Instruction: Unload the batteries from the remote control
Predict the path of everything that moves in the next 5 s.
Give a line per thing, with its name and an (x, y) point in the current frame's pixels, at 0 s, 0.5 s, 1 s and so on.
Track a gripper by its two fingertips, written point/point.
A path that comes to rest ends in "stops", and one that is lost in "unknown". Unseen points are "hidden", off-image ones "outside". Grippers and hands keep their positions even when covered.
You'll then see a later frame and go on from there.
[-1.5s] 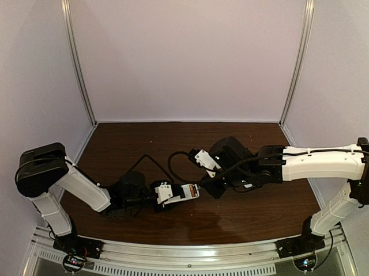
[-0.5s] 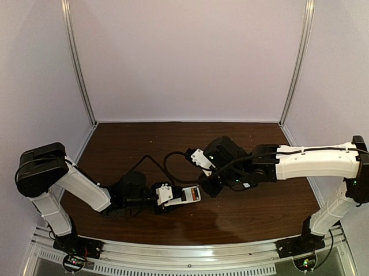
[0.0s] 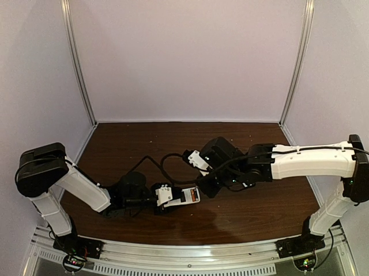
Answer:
white remote control: (181, 197) (181, 198) (180, 198) (179, 199) (176, 201) (175, 196) (176, 195) (177, 192) (178, 193) (179, 194) (183, 189)
clear-handled screwdriver: (203, 182) (203, 182) (202, 182) (201, 182) (197, 183) (198, 187) (199, 186) (206, 184) (213, 177) (218, 170) (219, 163)
black battery: (196, 195) (196, 195) (195, 195) (194, 197) (190, 198) (192, 199) (204, 224) stops
orange battery: (193, 195) (193, 196) (193, 196) (191, 197) (187, 199) (186, 194) (187, 192) (187, 188) (189, 189) (190, 191) (195, 186)
left gripper: (179, 189)/(182, 205) (179, 189)/(181, 206) (179, 190)/(181, 206) (178, 191)/(180, 207) (174, 193)/(176, 208) (172, 189)/(176, 204) (173, 187)/(177, 202) (174, 185)/(178, 199) (175, 186)/(180, 200) (177, 187)/(180, 202) (180, 181)/(184, 197)
right gripper: (196, 182)/(198, 186) (196, 182)/(197, 186) (195, 182)/(197, 186) (194, 183)/(197, 187) (192, 184)/(194, 187) (192, 189)/(195, 192) (193, 188)/(196, 191) (199, 186)/(202, 189) (207, 177)/(209, 180) (211, 169)/(213, 172) (213, 161)/(214, 165)

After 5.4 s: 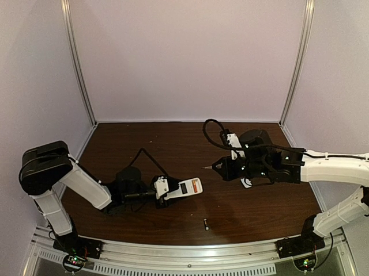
white remote control: (183, 189) (183, 190) (182, 189) (181, 188) (181, 188) (181, 189) (181, 189) (180, 190) (180, 192) (179, 194) (178, 196)
clear-handled screwdriver: (218, 167) (213, 176) (212, 177) (210, 180) (209, 181) (209, 181) (209, 182) (209, 182) (208, 183) (207, 184) (206, 186)
orange battery: (195, 186) (194, 188) (193, 186) (193, 185) (193, 185) (193, 185) (192, 186) (192, 187) (191, 189) (191, 192) (190, 194)
left gripper: (180, 181)/(184, 197) (180, 182)/(184, 198) (179, 181)/(184, 197) (179, 180)/(183, 196) (178, 180)/(183, 196) (178, 181)/(183, 197) (178, 181)/(182, 197) (177, 182)/(182, 198) (177, 184)/(181, 199) (177, 186)/(180, 201) (176, 188)/(179, 203)
right gripper: (211, 166)/(212, 169) (208, 175)/(209, 178) (207, 176)/(208, 180) (205, 179)/(207, 182) (205, 180)/(206, 183) (204, 180)/(205, 184) (204, 181)/(205, 184) (204, 181)/(205, 184) (204, 182)/(205, 185) (203, 183)/(205, 187) (202, 184)/(204, 188)

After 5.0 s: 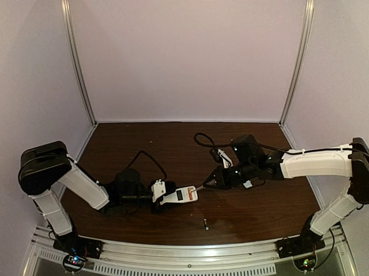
white remote control: (178, 196) (179, 196) (178, 197) (177, 200) (176, 201) (176, 203) (176, 204) (176, 204) (176, 203) (177, 199) (177, 196)
clear-handled screwdriver: (206, 186) (208, 187) (206, 186) (205, 190) (205, 192) stops
orange battery: (190, 194) (191, 195) (190, 196) (189, 200) (188, 201) (189, 203) (189, 204) (189, 205) (189, 203) (190, 199) (187, 201)
left gripper: (176, 189)/(179, 204) (177, 189)/(180, 204) (177, 190)/(179, 205) (177, 193)/(178, 208) (176, 194)/(177, 209) (177, 195)/(176, 211) (177, 196)/(176, 212) (176, 197)/(176, 212) (177, 196)/(176, 211) (177, 192)/(178, 207) (177, 189)/(178, 203)
right gripper: (202, 185)/(204, 188) (204, 186)/(205, 189) (202, 185)/(204, 189) (201, 188)/(203, 192) (201, 191)/(202, 195) (202, 193)/(203, 197) (201, 193)/(202, 197) stops

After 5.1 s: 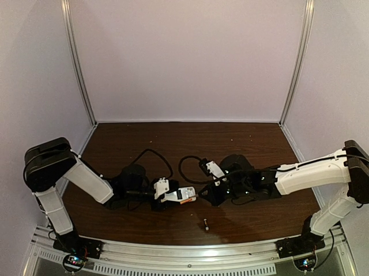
white remote control: (177, 195) (178, 193) (178, 190) (177, 187) (172, 180) (155, 173) (139, 177) (132, 186) (125, 194) (127, 197) (128, 199)
clear-handled screwdriver: (205, 194) (205, 192) (204, 190) (210, 185) (219, 173) (228, 172) (232, 176) (229, 184) (226, 192) stops
orange battery: (186, 201) (205, 244) stops
left gripper: (176, 188)/(178, 202) (178, 185)/(179, 200) (177, 183)/(179, 198) (175, 179)/(179, 194) (169, 173)/(175, 186) (149, 167)/(160, 179) (132, 173)/(146, 181) (125, 182)/(139, 188) (118, 191)/(133, 194) (119, 194)/(135, 197) (120, 194)/(139, 197)
right gripper: (198, 193)/(199, 197) (198, 191)/(199, 195) (197, 189)/(198, 193) (203, 184)/(205, 188) (214, 172)/(215, 175) (222, 170)/(222, 173) (227, 174)/(226, 177) (225, 181)/(224, 185) (222, 189)/(222, 192) stops

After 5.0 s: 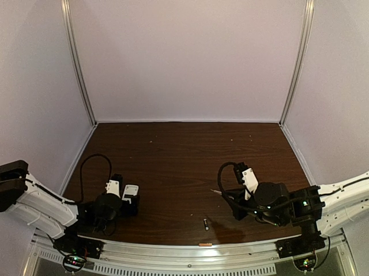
clear-handled screwdriver: (225, 194) (221, 196) (209, 205) (197, 217) (194, 217) (193, 216) (190, 212) (188, 209) (187, 208) (187, 205) (184, 201)
orange battery: (205, 244) (205, 244) (205, 244) (205, 244) (205, 244) (205, 244) (205, 244) (205, 244) (205, 243) (205, 235) (205, 231)
left gripper: (120, 194)/(140, 197) (127, 184)/(143, 192) (151, 190)/(160, 206) (174, 205)/(178, 220) (186, 216)/(190, 222) (187, 216)/(189, 219) (185, 213)/(187, 216) (182, 211)/(183, 214) (180, 209)/(182, 213) (181, 205)/(184, 211) (173, 197)/(179, 209)
right gripper: (222, 191)/(221, 195) (218, 194)/(217, 197) (206, 203)/(207, 206) (195, 215)/(196, 219) (191, 216)/(192, 220) (193, 212)/(191, 219) (206, 200)/(196, 211) (221, 191)/(204, 202) (225, 191)/(208, 201) (225, 192)/(208, 202) (227, 188)/(210, 198)

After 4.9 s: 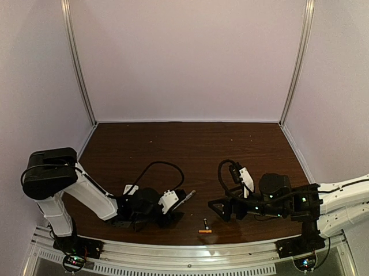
left gripper: (178, 201)/(184, 214) (154, 179)/(161, 187) (130, 157)/(138, 160) (110, 146)/(119, 145) (98, 151)/(106, 150) (94, 151)/(103, 150) (90, 150)/(100, 149) stops
right gripper: (225, 192)/(208, 202) (234, 174)/(220, 180) (244, 156)/(233, 158) (254, 144)/(245, 144) (264, 144)/(256, 144) (274, 147)/(266, 147) (279, 150)/(270, 149) (281, 151)/(272, 149) stops

